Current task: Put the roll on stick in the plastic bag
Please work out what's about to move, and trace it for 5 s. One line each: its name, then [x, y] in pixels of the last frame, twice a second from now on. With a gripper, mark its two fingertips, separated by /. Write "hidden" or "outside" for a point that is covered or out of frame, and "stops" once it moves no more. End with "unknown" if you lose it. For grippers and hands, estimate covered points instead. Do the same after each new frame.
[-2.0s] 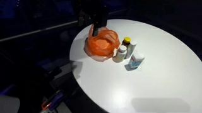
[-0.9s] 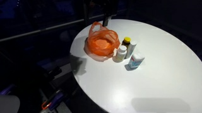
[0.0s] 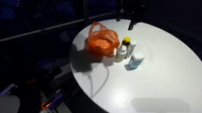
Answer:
white roll-on stick: [131, 50] [131, 50] [131, 50] [131, 50] [131, 50] [131, 50] [131, 50] [131, 50] [131, 50] [132, 50] [133, 45]
gripper: [129, 30]/[118, 22] [134, 34]/[124, 26] [133, 35]/[123, 27] [133, 38]/[123, 30] [134, 39]/[125, 31] [139, 43]/[129, 35] [138, 48]/[129, 39] [138, 48]/[130, 41] [137, 47]/[132, 42] [136, 46]/[133, 42] [136, 42]/[133, 39]

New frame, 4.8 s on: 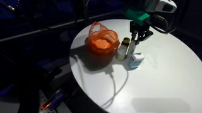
white roll-on stick: [132, 49] [134, 40] [132, 27] [122, 22] [113, 25] [109, 30] [108, 34] [109, 36] [109, 38] [110, 39] [110, 40]
gripper: [136, 45]/[133, 41] [138, 36]/[134, 33] [140, 20]/[135, 17] [127, 14]/[123, 11] [116, 19]/[113, 17] [111, 24]/[108, 22] [111, 28]/[107, 26] [112, 31]/[108, 29] [112, 33]/[109, 30] [113, 35]/[109, 32] [116, 35]/[108, 30]

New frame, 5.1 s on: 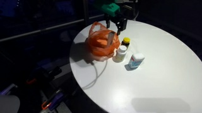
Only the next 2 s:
gripper: [118, 35]/[108, 28] [122, 35]/[112, 28] [120, 33]/[108, 26] [114, 27]/[100, 19] [111, 21]/[96, 14]

